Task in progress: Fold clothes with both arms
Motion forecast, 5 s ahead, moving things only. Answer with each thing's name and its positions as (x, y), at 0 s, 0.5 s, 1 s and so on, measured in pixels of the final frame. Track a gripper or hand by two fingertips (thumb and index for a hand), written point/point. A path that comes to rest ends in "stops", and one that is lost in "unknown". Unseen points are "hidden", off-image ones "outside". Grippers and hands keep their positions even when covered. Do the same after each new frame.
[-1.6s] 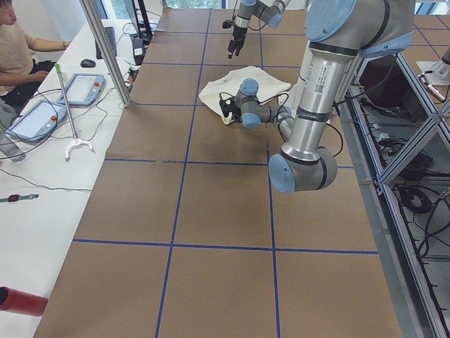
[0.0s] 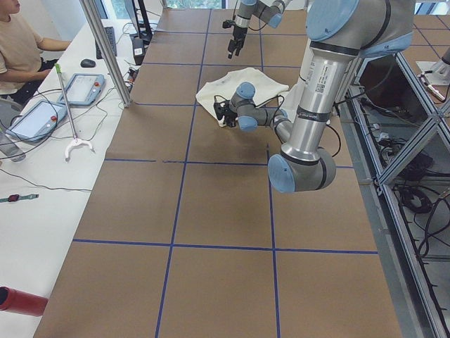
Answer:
cream shirt: (239, 93) (226, 99) (214, 104) stops
hand on the right: (70, 44)/(75, 42) (67, 47)/(72, 45) (65, 49)/(70, 48) (67, 46)/(72, 44) (68, 46)/(72, 44) (68, 46)/(72, 45) (65, 50)/(70, 49) (62, 53)/(66, 53) (61, 55)/(65, 55) stops
robot's left gripper: (224, 123)/(224, 123) (200, 124)/(200, 124) (174, 118)/(173, 118) (171, 116)/(170, 112) (176, 116)/(175, 109) (177, 116)/(176, 109) stops
robot's right gripper: (230, 60)/(236, 57) (229, 61)/(235, 58) (227, 64)/(234, 62) (230, 72)/(236, 70) (238, 83)/(245, 81) (245, 90)/(253, 87) (246, 92)/(254, 88) (247, 93)/(255, 89) (247, 95)/(255, 91) (248, 96)/(254, 93) (250, 95)/(252, 94)

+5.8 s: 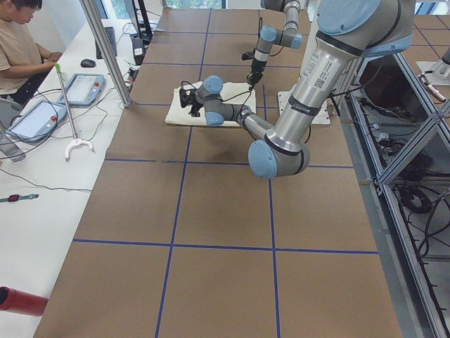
cream shirt: (212, 105) (213, 104) (214, 104) (214, 104) (214, 104) (214, 104) (218, 102) (223, 101) (226, 100) (226, 100) (220, 102)
hand on the left: (54, 63)/(58, 64) (53, 66)/(58, 67) (52, 69)/(57, 70) (51, 71)/(56, 72) (49, 72)/(54, 74) stops
hand on the right: (58, 56)/(63, 56) (61, 52)/(66, 51) (64, 49)/(69, 46) (66, 46)/(71, 42) (68, 44)/(72, 41) (69, 43)/(74, 40) (70, 43)/(74, 40) (70, 43)/(74, 40) (70, 43)/(74, 40) (69, 44)/(73, 41) (63, 50)/(66, 52)
robot's left gripper: (190, 114)/(189, 106) (226, 113)/(224, 104) (255, 122)/(250, 113) (259, 123)/(254, 115) (258, 124)/(255, 118) (259, 127)/(254, 119) (258, 124)/(257, 122) (257, 117)/(257, 117) (269, 103)/(269, 103) (259, 91)/(259, 91) (229, 92)/(229, 92)
robot's right gripper: (250, 91)/(251, 91) (252, 88)/(252, 88) (252, 88)/(253, 88) (252, 88)/(253, 88) (252, 88)/(253, 88) (252, 88)/(252, 88) (252, 88)/(252, 88) (252, 87)/(253, 87) (265, 77)/(265, 77) (250, 68)/(250, 68) (223, 69)/(224, 69)

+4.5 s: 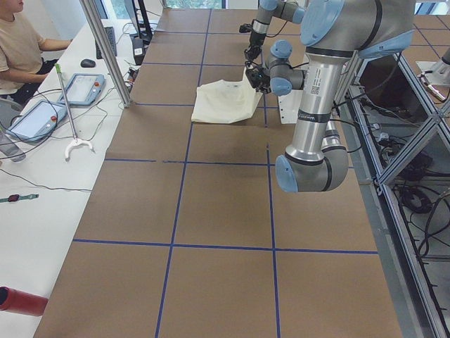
cream shirt: (226, 100) (220, 102) (216, 103) stops
hand on the left: (48, 74)/(53, 75) (47, 75)/(52, 76) (46, 75)/(51, 77) (46, 75)/(51, 77) (46, 75)/(51, 77) (46, 76)/(51, 77) (46, 77)/(51, 78) (45, 77)/(50, 79) (43, 80)/(48, 82) (42, 83)/(46, 85) (41, 83)/(46, 85)
hand on the right: (69, 44)/(73, 42) (62, 50)/(66, 52) (59, 54)/(62, 57) (58, 55)/(61, 58) (58, 54)/(60, 58) (59, 54)/(62, 56) (61, 53)/(65, 53) (67, 47)/(71, 46) stops
robot's left gripper: (258, 91)/(258, 90) (229, 92)/(229, 92) (211, 100)/(211, 100) (200, 108)/(200, 107) (187, 110)/(187, 108) (196, 115)/(196, 110) (210, 119)/(210, 118) (219, 116)/(219, 116) (225, 116)/(225, 116) (231, 119)/(231, 119) (239, 119)/(239, 119)
robot's right gripper: (249, 68)/(249, 68) (223, 70)/(223, 69) (208, 76)/(208, 76) (202, 82)/(203, 82) (201, 86)/(201, 86) stops

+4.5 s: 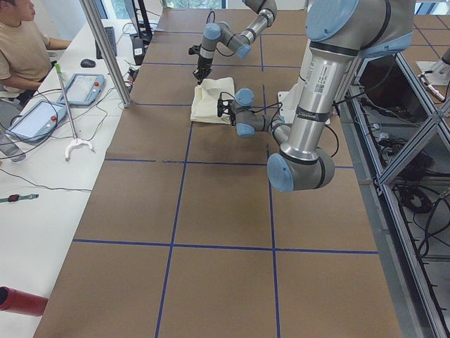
robot's left gripper: (231, 119)/(231, 119) (239, 119)/(239, 119) (243, 112)/(243, 112) (236, 110)/(236, 110) (229, 114)/(229, 114) (225, 116)/(225, 115) (219, 116)/(219, 116) (208, 123)/(208, 123) (195, 151)/(195, 150) (177, 188)/(179, 185) (169, 201)/(172, 197)
robot's right gripper: (200, 85)/(200, 85) (199, 85)/(200, 85) (200, 85)/(200, 85) (200, 85)/(200, 85) (200, 85)/(200, 85) (200, 85)/(200, 85) (195, 80)/(199, 78) (191, 63)/(198, 57) (191, 39)/(195, 34) (202, 19)/(202, 14) (208, 15)/(208, 11)

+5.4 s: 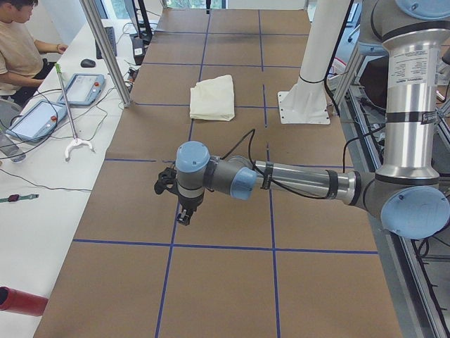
hand on the left: (43, 80)/(47, 82) (49, 70)/(53, 71) (45, 71)/(49, 74) (34, 80)/(37, 87) (23, 89)/(26, 99) (21, 89)/(25, 99) (23, 89)/(27, 99) (30, 89)/(32, 97) (30, 83)/(34, 90) (30, 77)/(36, 82) (39, 70)/(46, 76)
hand on the right: (62, 49)/(67, 48) (55, 58)/(61, 58) (48, 67)/(53, 68) (41, 75)/(44, 80) (34, 83)/(36, 90) (34, 84)/(36, 91) (34, 85)/(35, 92) (32, 86)/(32, 94) (34, 85)/(32, 93) (36, 84)/(32, 92) (43, 77)/(41, 84)
robot's left gripper: (187, 221)/(192, 211) (188, 241)/(198, 218) (188, 233)/(196, 209) (179, 234)/(188, 209) (175, 229)/(185, 205) (173, 227)/(184, 203) (171, 224)/(182, 201) (170, 223)/(181, 200) (169, 222)/(181, 199) (169, 222)/(181, 198) (171, 225)/(183, 202)

